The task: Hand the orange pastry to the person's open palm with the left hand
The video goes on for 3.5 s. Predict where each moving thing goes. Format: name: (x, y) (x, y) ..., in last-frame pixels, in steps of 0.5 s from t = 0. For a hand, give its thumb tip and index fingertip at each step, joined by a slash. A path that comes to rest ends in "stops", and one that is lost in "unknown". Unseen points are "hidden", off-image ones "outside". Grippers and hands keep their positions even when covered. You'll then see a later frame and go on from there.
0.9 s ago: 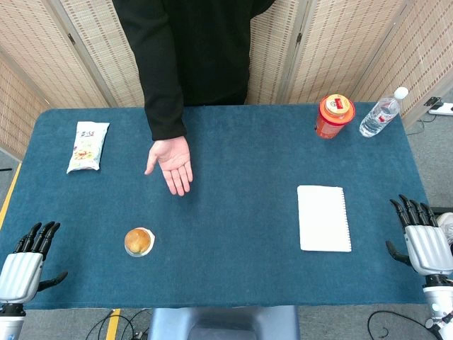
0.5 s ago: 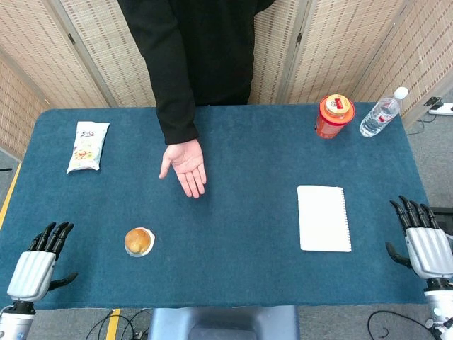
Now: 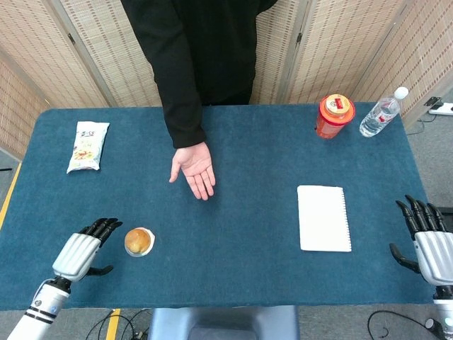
orange pastry in white wrapper: (139, 242) (139, 242) (139, 243) (139, 243) (130, 232) (171, 203) (183, 180) (192, 184)
left robot hand: (113, 268)/(122, 223) (130, 257)/(141, 222) (134, 258)/(143, 227) (137, 256)/(144, 229) (130, 247)/(134, 217) (169, 219)/(177, 188) (181, 193)/(189, 165) (188, 205)/(203, 158)
right robot hand: (391, 244)/(397, 201) (411, 249)/(425, 205) (415, 249)/(431, 205) (417, 249)/(434, 206) (415, 251)/(431, 207) (410, 249)/(423, 205) (408, 246)/(420, 201) (403, 248)/(411, 203)
person's hand: (171, 181)/(199, 198) (173, 184)/(200, 200) (175, 184)/(201, 200) (180, 183)/(200, 200) (172, 184)/(192, 202) (166, 186)/(185, 207) (168, 183)/(185, 202) (175, 186)/(189, 204)

